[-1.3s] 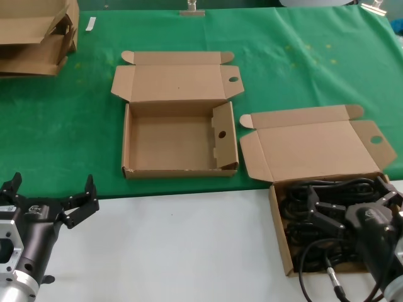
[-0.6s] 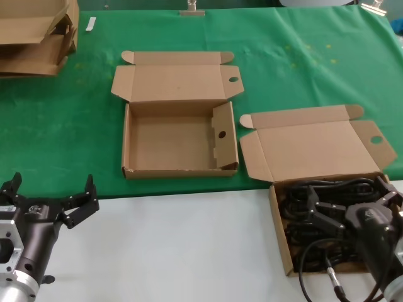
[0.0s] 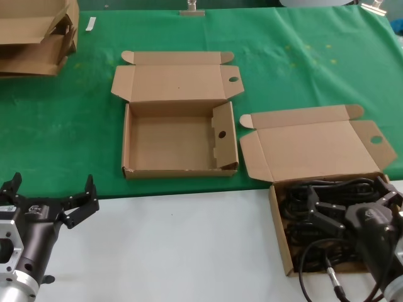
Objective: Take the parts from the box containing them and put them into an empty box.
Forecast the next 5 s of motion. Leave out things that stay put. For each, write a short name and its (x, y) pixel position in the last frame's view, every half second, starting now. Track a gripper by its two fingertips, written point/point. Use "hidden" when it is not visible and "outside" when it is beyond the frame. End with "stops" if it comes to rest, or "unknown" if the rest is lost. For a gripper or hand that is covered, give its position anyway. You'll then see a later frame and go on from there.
robot's right gripper: (313, 190)/(378, 180) (313, 190)/(378, 180) (313, 190)/(378, 180) (313, 190)/(378, 180) (313, 190)/(378, 180) (306, 213)/(366, 178) (309, 233)/(335, 169) (340, 266)/(343, 200) (350, 249)/(355, 186) (342, 247)/(346, 190) (335, 239)/(337, 194)

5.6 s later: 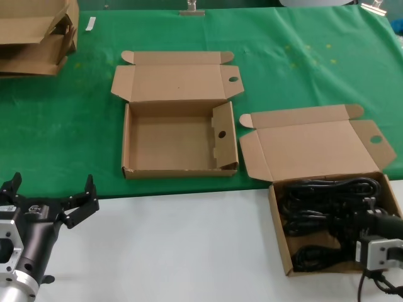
bundled black power cord: (329, 222) (328, 190) (281, 155) (212, 128) (181, 118) (175, 115) (173, 123) stops
robot's right gripper: (328, 226)/(328, 208) (327, 195)/(328, 184) (288, 158)/(290, 148) (204, 123)/(205, 114) (180, 122)/(181, 113) (174, 111)/(177, 96) (207, 101)/(221, 70) (226, 102)/(256, 56) (239, 125)/(281, 78) (256, 144)/(307, 106) (275, 161)/(331, 132)

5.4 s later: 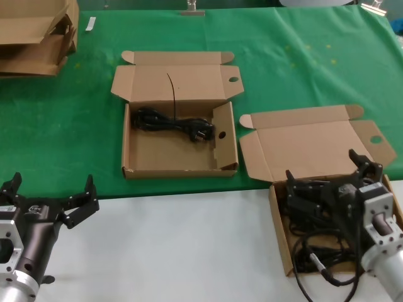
robot's right gripper: (291, 174)/(351, 153) (311, 187)/(375, 177) (314, 189)/(379, 180) stops

